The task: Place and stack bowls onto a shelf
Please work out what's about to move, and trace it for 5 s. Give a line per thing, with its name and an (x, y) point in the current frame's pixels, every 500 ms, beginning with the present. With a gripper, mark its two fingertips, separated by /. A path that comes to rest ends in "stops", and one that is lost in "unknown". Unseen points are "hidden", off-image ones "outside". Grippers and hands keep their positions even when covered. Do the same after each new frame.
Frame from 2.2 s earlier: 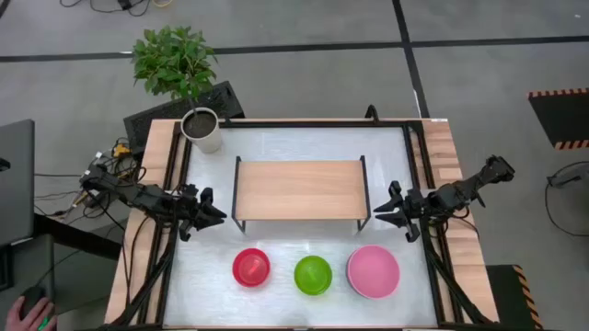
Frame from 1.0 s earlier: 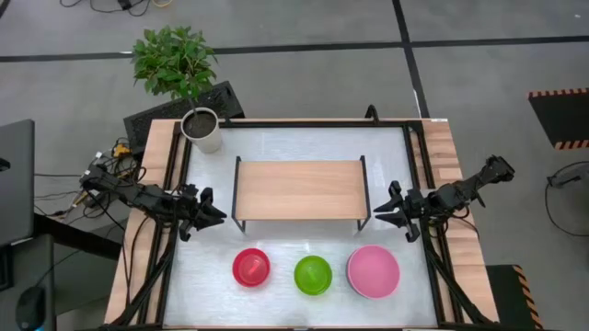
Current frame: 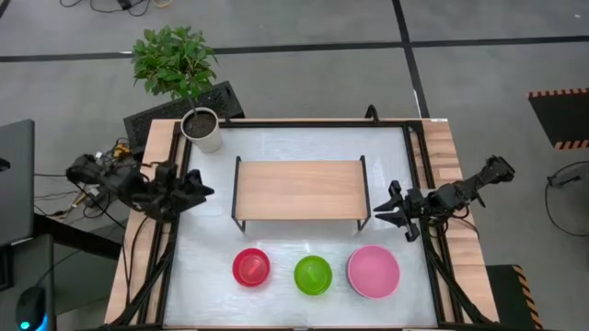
robot's left gripper: (215, 194)/(207, 202) (228, 192)/(222, 204) (232, 197)/(227, 205) (236, 229)/(237, 238) (234, 251)/(239, 262) (233, 250)/(239, 261) (226, 245)/(234, 255) (237, 252)/(244, 263) (234, 252)/(241, 262) stops
robot's right gripper: (376, 216)/(374, 210) (376, 216)/(374, 210) (388, 206)/(383, 202) (473, 162)/(462, 157) (428, 168)/(422, 164) (449, 151)/(441, 146) (413, 177)/(415, 172) (411, 180)/(413, 175) stops

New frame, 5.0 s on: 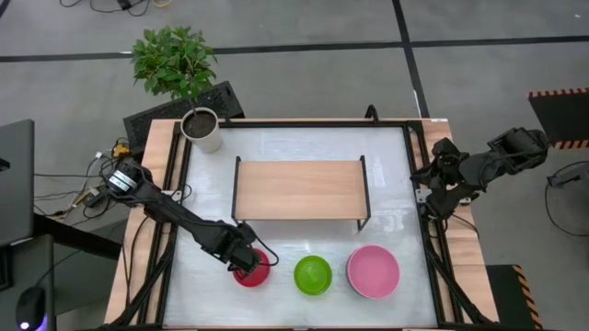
red bowl: (251, 268) (251, 268) (247, 272) (249, 277) (253, 279) (254, 279) (257, 238) (266, 193) (259, 188) stops
robot's left gripper: (233, 249)/(240, 259) (235, 252)/(239, 258) (237, 258)/(237, 258) (240, 262)/(240, 262) (241, 259)/(241, 259) (245, 263)/(245, 263) (247, 220)/(247, 220) (252, 179)/(252, 179) (248, 176)/(248, 176) stops

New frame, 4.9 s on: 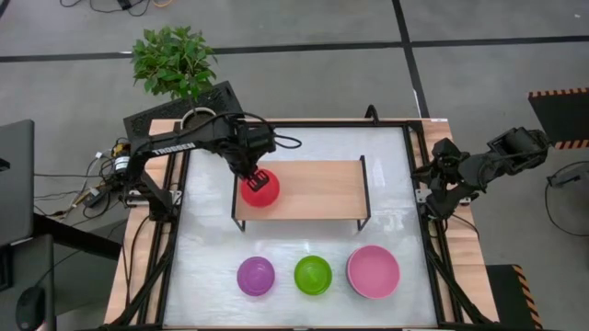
robot's left gripper: (249, 174)/(249, 174) (247, 170)/(251, 174) (246, 183)/(251, 191) (235, 243)/(241, 253) (259, 259)/(263, 270) (289, 246)/(294, 255) (300, 261)/(307, 268) (294, 262)/(302, 269) (296, 263)/(300, 267) (295, 263)/(299, 267) (298, 267)/(299, 267)

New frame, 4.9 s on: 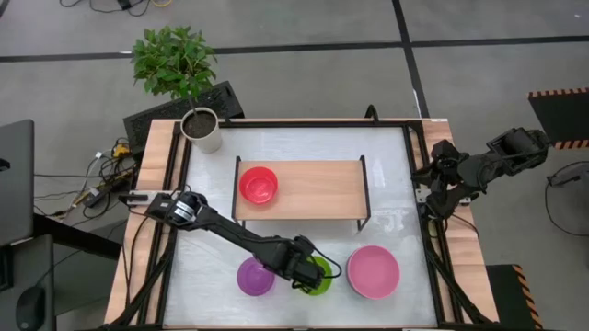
robot's left gripper: (298, 265)/(299, 266) (298, 271)/(298, 271) (301, 268)/(301, 268) (302, 266)/(302, 266) (307, 265)/(307, 265) (308, 257)/(308, 258) (311, 257)/(318, 266) (301, 258)/(309, 266) (299, 256)/(307, 263) (301, 259)/(305, 263) (306, 265)/(306, 265)

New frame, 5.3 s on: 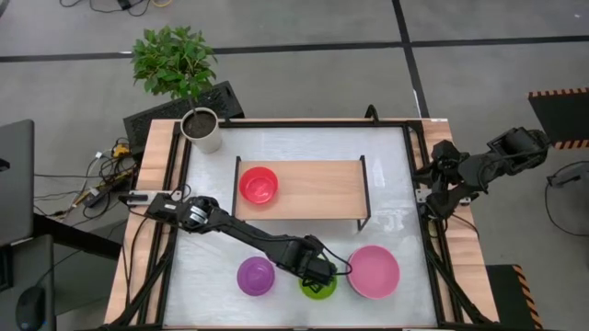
green bowl: (318, 280) (317, 278) (316, 275) (314, 272) (304, 265) (299, 259) stops
robot's left gripper: (305, 266)/(305, 266) (306, 267)/(306, 267) (307, 263)/(307, 263) (309, 260)/(309, 260) (314, 254)/(314, 254) (312, 253)/(315, 261) (299, 276)/(303, 287) (299, 268)/(301, 279) (302, 269)/(303, 279) (300, 270)/(302, 279) (300, 276)/(301, 278)

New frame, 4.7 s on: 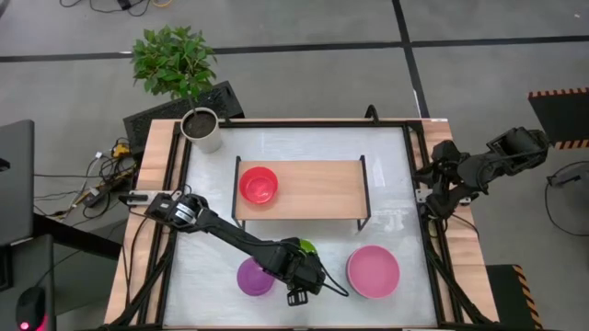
green bowl: (299, 257) (298, 258) (300, 260) (302, 259) (301, 258) (293, 238) (284, 217) (276, 196) (268, 180) (264, 177) (263, 178)
robot's left gripper: (301, 271)/(302, 278) (301, 277)/(301, 277) (306, 280)/(306, 280) (306, 278)/(306, 278) (305, 276)/(305, 276) (303, 272)/(303, 272) (306, 260)/(306, 260) (283, 213)/(283, 213) (278, 190)/(278, 190) (274, 192)/(274, 192) (274, 194)/(274, 194)

